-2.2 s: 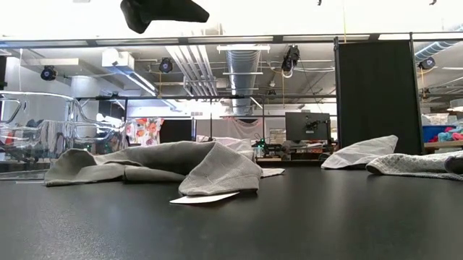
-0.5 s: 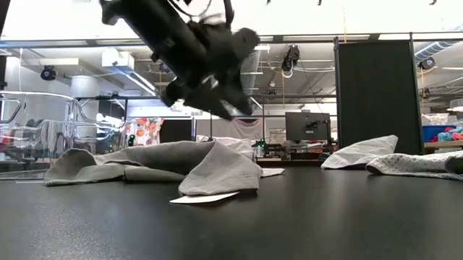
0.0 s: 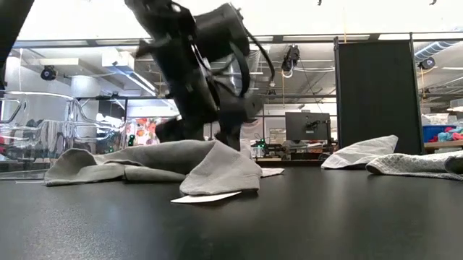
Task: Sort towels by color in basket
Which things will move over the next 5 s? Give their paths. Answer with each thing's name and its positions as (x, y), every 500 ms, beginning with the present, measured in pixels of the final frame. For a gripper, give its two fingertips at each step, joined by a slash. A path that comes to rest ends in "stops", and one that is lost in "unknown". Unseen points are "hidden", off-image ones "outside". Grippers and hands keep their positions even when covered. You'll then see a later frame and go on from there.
gray towel: (169, 168) (179, 166) (189, 152) (171, 92) (127, 32) (90, 51) (59, 93) (46, 118) (46, 127) (47, 132) (49, 139)
left gripper: (195, 159)/(235, 157) (217, 163)/(234, 162) (220, 133)/(226, 132) (193, 53)/(199, 52) (134, 0)/(140, 0) (98, 11)/(103, 10) (76, 48)/(82, 46) (60, 85)/(66, 82) (58, 103)/(65, 99) (65, 124)/(71, 121) (77, 142)/(83, 140)

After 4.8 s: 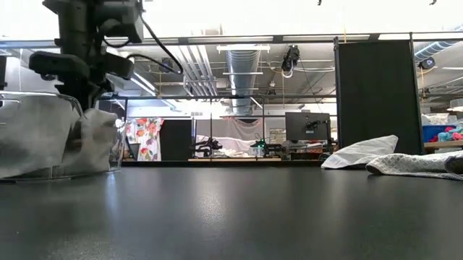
gray towel: (49, 136) (49, 144) (46, 150) (45, 148) stops
waffle-weave towel: (428, 165) (428, 165) (428, 165) (428, 165) (428, 165) (428, 165) (425, 166) (381, 165) (342, 165) (332, 165) (330, 165)
left gripper: (80, 134)/(85, 131) (74, 155)/(80, 152) (67, 162)/(77, 160) (61, 160)/(80, 160) (70, 142)/(84, 140) (78, 123)/(89, 120) (115, 92)/(122, 89) (158, 71)/(162, 60) (214, 74)/(217, 58) (285, 101)/(290, 89) (351, 145)/(361, 140)
right gripper: outside outside (384, 3)/(389, 2) outside outside (377, 132)/(382, 130) (404, 156)/(411, 155) (360, 165)/(366, 165) (313, 123)/(318, 126) (334, 62)/(339, 66) (402, 24)/(407, 29)

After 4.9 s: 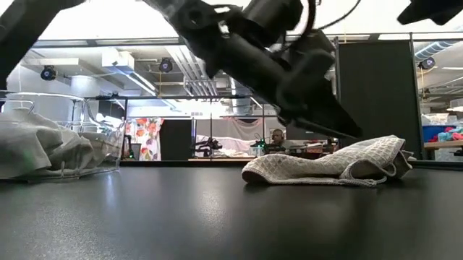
waffle-weave towel: (332, 165) (324, 167) (292, 165) (194, 61) (107, 95) (52, 123) (48, 131) (47, 130) stops
smooth light gray towel: (367, 154) (367, 154) (367, 154) (367, 154) (367, 154) (367, 154) (367, 154) (367, 154) (367, 154) (367, 154) (357, 155)
left gripper: (353, 139)/(362, 133) (341, 170)/(356, 167) (311, 162)/(317, 160) (213, 43)/(219, 40) (120, 93)/(126, 90) (66, 133)/(73, 131) (71, 147)/(80, 146) (74, 149)/(85, 148) (70, 146)/(90, 142) (73, 137)/(96, 135) (93, 118)/(112, 112)
right gripper: (398, 19)/(403, 23) (420, 46)/(425, 51) (420, 48)/(425, 53) (418, 49)/(424, 54) (419, 50)/(424, 55) (419, 51)/(425, 56) (414, 57)/(419, 61) (385, 79)/(390, 83) (355, 110)/(364, 110) (347, 138)/(357, 138) (331, 155)/(340, 156)

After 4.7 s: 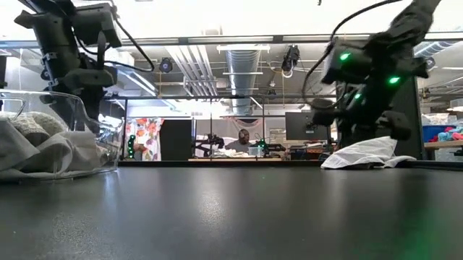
smooth light gray towel: (367, 154) (351, 156) (334, 159) (289, 162) (268, 163) (268, 165) (260, 162) (188, 102) (95, 54) (43, 56) (35, 73)
left gripper: (77, 134)/(98, 132) (105, 108)/(121, 98) (133, 82)/(145, 64) (172, 89)/(184, 69) (210, 119)/(225, 105) (226, 159)/(256, 157) (239, 165)/(247, 163) (194, 81)/(200, 78) (106, 17)/(113, 15) (36, 9)/(43, 8) (35, 36)/(41, 33)
right gripper: (345, 150)/(354, 151) (322, 158)/(330, 159) (300, 167)/(306, 167) (256, 136)/(262, 140) (307, 68)/(313, 74) (375, 68)/(381, 74) (388, 67)/(395, 74) (380, 71)/(387, 78) (377, 73)/(384, 80) (375, 74)/(383, 81) (372, 74)/(379, 80)

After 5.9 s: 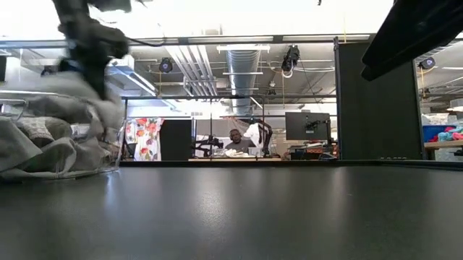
waffle-weave towel: (45, 134) (45, 134) (45, 138) (57, 143) (58, 143) (57, 143) (55, 143) (53, 143) stops
smooth light gray towel: (58, 105) (56, 112) (49, 123) (56, 129) (57, 129) (56, 128) (54, 128) (52, 127) stops
left gripper: (100, 100)/(106, 97) (94, 103)/(100, 100) (42, 126)/(49, 123) (70, 141)/(77, 139) (84, 125)/(92, 122) (94, 100)/(104, 96) (95, 87)/(104, 82) (80, 90)/(87, 86) (65, 94)/(70, 91) (88, 88)/(92, 85) (136, 76)/(139, 72)
right gripper: (361, 74)/(368, 80) (366, 75)/(374, 82) (367, 75)/(375, 82) (367, 76)/(375, 82) (367, 76)/(375, 82) (367, 76)/(375, 82) (358, 75)/(366, 83) (333, 73)/(343, 84) (309, 71)/(320, 85) (282, 75)/(292, 87) (253, 81)/(260, 90)

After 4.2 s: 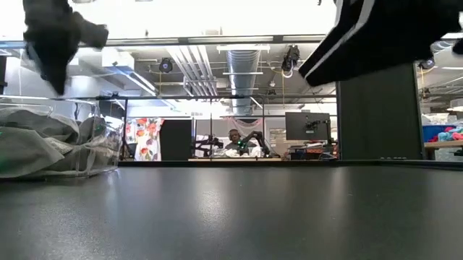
left gripper: (59, 95)/(64, 92) (107, 83)/(111, 79) (155, 71)/(158, 66) (183, 65)/(185, 60) (179, 70)/(182, 65) (164, 51)/(165, 47) (143, 47)/(144, 42) (128, 58)/(129, 54) (120, 60)/(121, 56) (116, 66)/(117, 62) (118, 68)/(119, 64)
right gripper: (299, 71)/(311, 85) (270, 77)/(279, 88) (242, 84)/(248, 91) (238, 78)/(241, 82) (271, 52)/(274, 57) (296, 42)/(298, 47) (326, 45)/(328, 50) (344, 50)/(347, 55) (355, 51)/(357, 56) (365, 42)/(367, 47) (365, 46)/(367, 52)

